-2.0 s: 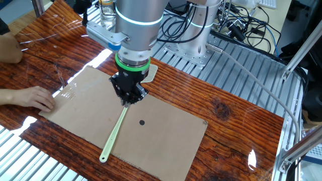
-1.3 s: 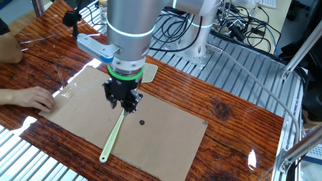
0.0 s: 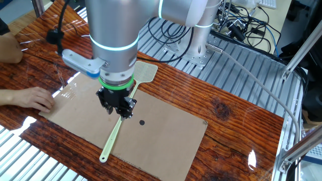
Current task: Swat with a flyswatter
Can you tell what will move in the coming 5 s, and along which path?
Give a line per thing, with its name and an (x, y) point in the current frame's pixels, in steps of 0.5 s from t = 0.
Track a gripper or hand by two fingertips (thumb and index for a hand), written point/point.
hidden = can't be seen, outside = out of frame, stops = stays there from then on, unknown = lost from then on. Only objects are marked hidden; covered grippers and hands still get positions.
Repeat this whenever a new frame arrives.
pale green flyswatter: (126, 107) (126, 107) (126, 107) (125, 106) (123, 106) (122, 106) stops
cardboard sheet with black dot: (129, 123) (129, 123) (129, 123) (128, 123) (126, 122) (125, 122) stops
gripper: (122, 118)/(112, 113) (124, 120)/(113, 116) (124, 121)/(113, 117) (123, 125)/(112, 121) (122, 122)/(112, 118) (122, 122)/(112, 119) (123, 123)/(112, 119) (119, 124)/(109, 120) stops

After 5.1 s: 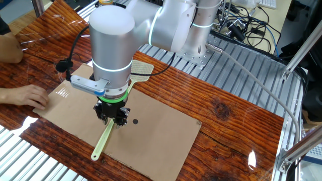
pale green flyswatter: (120, 105) (120, 105) (120, 105) (121, 104) (123, 103) (121, 107) (122, 111) (125, 114) (123, 116) (124, 118) (127, 120)
cardboard sheet with black dot: (123, 121) (123, 121) (123, 121) (123, 121) (124, 121) (126, 122) (128, 123) (130, 124) (131, 124) (132, 125) (134, 125)
human hand: (35, 103)/(48, 101) (35, 103)/(48, 101) (35, 103)/(48, 101) (35, 103)/(48, 101) (36, 103)/(49, 101) (38, 104)/(51, 102) (40, 104)/(53, 102) (42, 105)/(55, 103) (43, 105)/(56, 103) (45, 105)/(58, 103) (47, 105)/(60, 103)
gripper: (118, 126)/(108, 122) (117, 127)/(108, 123) (115, 126)/(110, 124) (114, 123)/(111, 122) (113, 124)/(109, 123) (108, 132)/(104, 130) (105, 136)/(101, 134) (102, 136)/(100, 134) (94, 137)/(92, 134) (96, 138)/(94, 136) (101, 138)/(99, 135)

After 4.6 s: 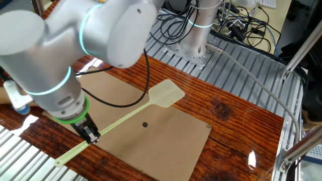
pale green flyswatter: (124, 118) (128, 120) (132, 123) (129, 121) (126, 121) (122, 123) (117, 126) (117, 125) (113, 125) (108, 126) (108, 131)
cardboard sheet with black dot: (132, 125) (135, 125) (137, 126) stops
human hand: (45, 105)/(58, 103) (47, 105)/(60, 104) (49, 106)/(62, 104) stops
gripper: (96, 139)/(94, 136) (100, 138)/(97, 135) (102, 138)/(101, 135) (102, 138)/(100, 135) (93, 138)/(92, 134) (84, 139)/(82, 136) (85, 136)/(84, 133) (83, 138)/(82, 135) (79, 136)/(79, 133) (75, 135)/(74, 131) (74, 137)/(74, 134)

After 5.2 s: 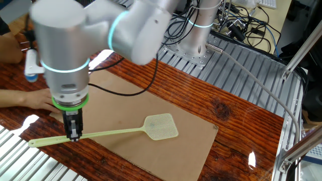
pale green flyswatter: (108, 133) (101, 130) (101, 125) (105, 116) (107, 118) (111, 116) (117, 112) (112, 117) (108, 121) stops
gripper: (75, 138)/(75, 135) (68, 137)/(68, 134) (66, 136)/(65, 132) (66, 137)/(65, 133) (83, 124)/(82, 121) (63, 136)/(62, 133) (80, 129)/(79, 125) stops

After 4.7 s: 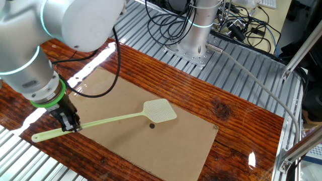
pale green flyswatter: (109, 120) (109, 120) (108, 121) (108, 120) (107, 120) (107, 120) (110, 116) (114, 112) (101, 120) (106, 116) (109, 114)
gripper: (80, 127)/(79, 124) (78, 129)/(77, 126) (79, 128)/(78, 125) (78, 128)/(78, 125) (77, 125)/(77, 122) (78, 125)/(77, 121) (76, 126)/(75, 122) (81, 120)/(81, 117) (66, 126)/(66, 123) (77, 122)/(76, 119) (81, 120)/(80, 117)

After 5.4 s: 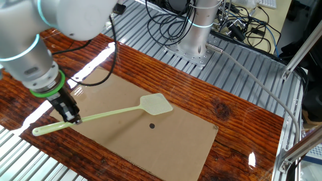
pale green flyswatter: (107, 114) (109, 114) (112, 115) (110, 116) (111, 116) (110, 117) (111, 118) (110, 117) (106, 118) (105, 121) (104, 125)
gripper: (81, 119)/(80, 117) (82, 122)/(80, 119) (84, 120)/(83, 117) (82, 122)/(81, 119) (82, 121)/(81, 117) (81, 121)/(81, 118) (81, 121)/(81, 118) (82, 121)/(81, 118) (75, 123)/(74, 120) (76, 126)/(75, 122) (73, 128)/(73, 125)

